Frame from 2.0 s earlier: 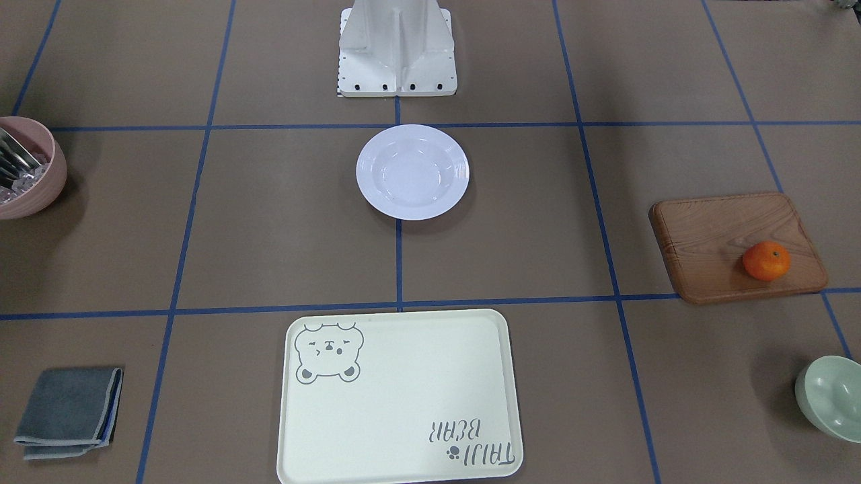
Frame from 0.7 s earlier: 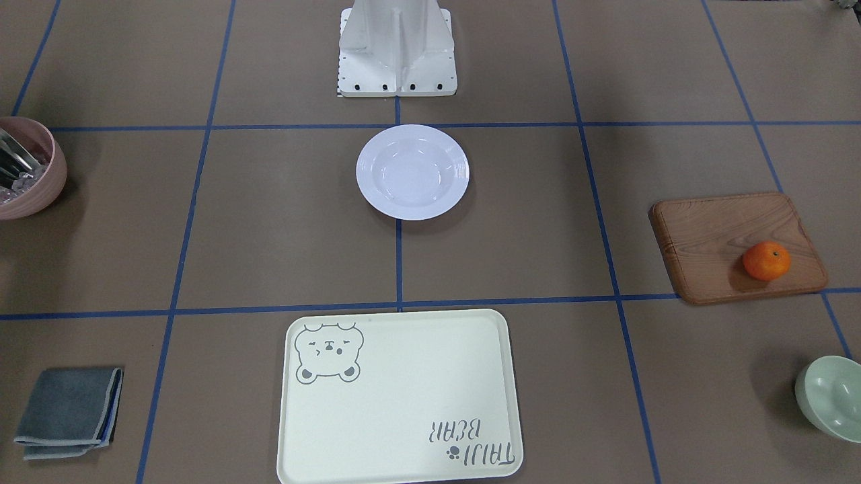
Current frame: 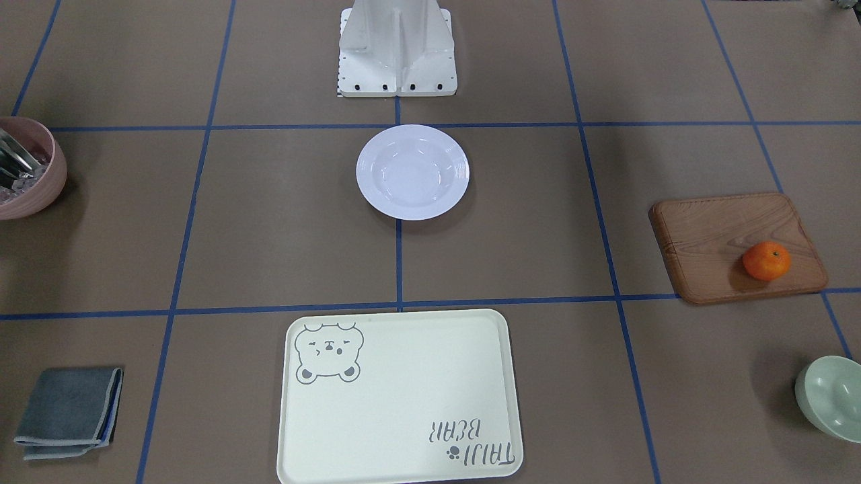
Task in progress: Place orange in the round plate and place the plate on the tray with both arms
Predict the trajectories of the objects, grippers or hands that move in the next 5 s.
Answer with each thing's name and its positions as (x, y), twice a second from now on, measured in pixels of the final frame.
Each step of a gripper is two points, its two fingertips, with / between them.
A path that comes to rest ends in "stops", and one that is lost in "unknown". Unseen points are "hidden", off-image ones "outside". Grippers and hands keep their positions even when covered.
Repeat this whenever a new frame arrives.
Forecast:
orange: (766, 261) (766, 261) (766, 261) (766, 261) (766, 261) (766, 261) (702, 246) (592, 221) (502, 200) (467, 190) (431, 179)
robot's left gripper: outside outside/(838, 201) (837, 234)/(785, 225) (806, 266)/(756, 255) (795, 269)/(746, 259) (783, 271)/(744, 261) (764, 261)/(726, 253) (650, 232)/(610, 232) (498, 196)/(461, 202) (438, 171)/(404, 177) (428, 176)/(395, 182)
robot's right gripper: outside (11, 214)/outside (105, 201)/(50, 212) (119, 198)/(65, 209) (121, 200)/(66, 212) (123, 201)/(69, 212) (127, 200)/(73, 212) (144, 204)/(92, 212) (179, 210)/(136, 209) (188, 209)/(146, 208) (195, 207)/(153, 207)

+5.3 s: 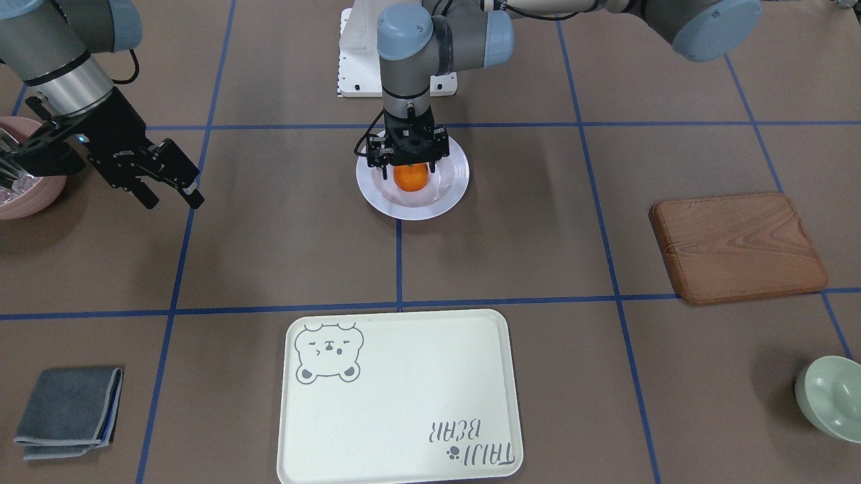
orange: (410, 173) (410, 173) (410, 173) (410, 172) (410, 172) (411, 172) (412, 173) (413, 174) (418, 179) (429, 192) (440, 206)
round white plate: (413, 172) (413, 172) (413, 172) (413, 172) (413, 172) (413, 172) (415, 173) (416, 174) (419, 176) (424, 182) (429, 188)
robot's left gripper: (430, 172)/(387, 178) (480, 181)/(432, 183) (660, 226)/(601, 224) outside/(799, 237) outside outside outside outside outside outside outside
robot's right gripper: (199, 205)/(158, 206) (222, 195)/(182, 198) (279, 178)/(247, 180) (329, 146)/(302, 151) (366, 133)/(339, 139) (375, 137)/(354, 141) (383, 145)/(367, 147) (381, 152)/(375, 152) (381, 155)/(376, 155) (383, 159)/(381, 159) (386, 164)/(385, 164)

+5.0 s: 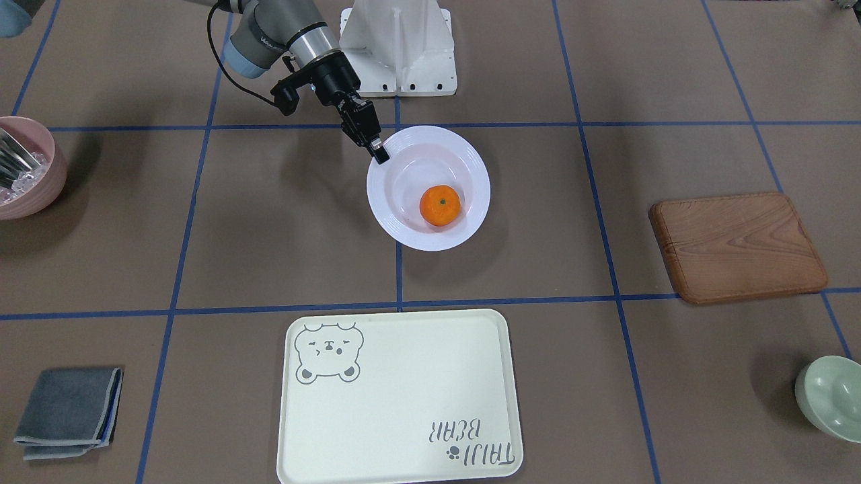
orange: (440, 206) (428, 289) (415, 371) (405, 441) (404, 434) (403, 427) stops
round white plate: (429, 188) (420, 268) (411, 347) (404, 415) (404, 411) stops
robot's right gripper: (386, 164)/(385, 164) (387, 209)/(387, 209) (381, 322)/(381, 322) (367, 370)/(367, 369) (378, 344)/(367, 337) (376, 311)/(336, 303) (279, 301)/(223, 299) (77, 290)/(6, 305) outside outside outside

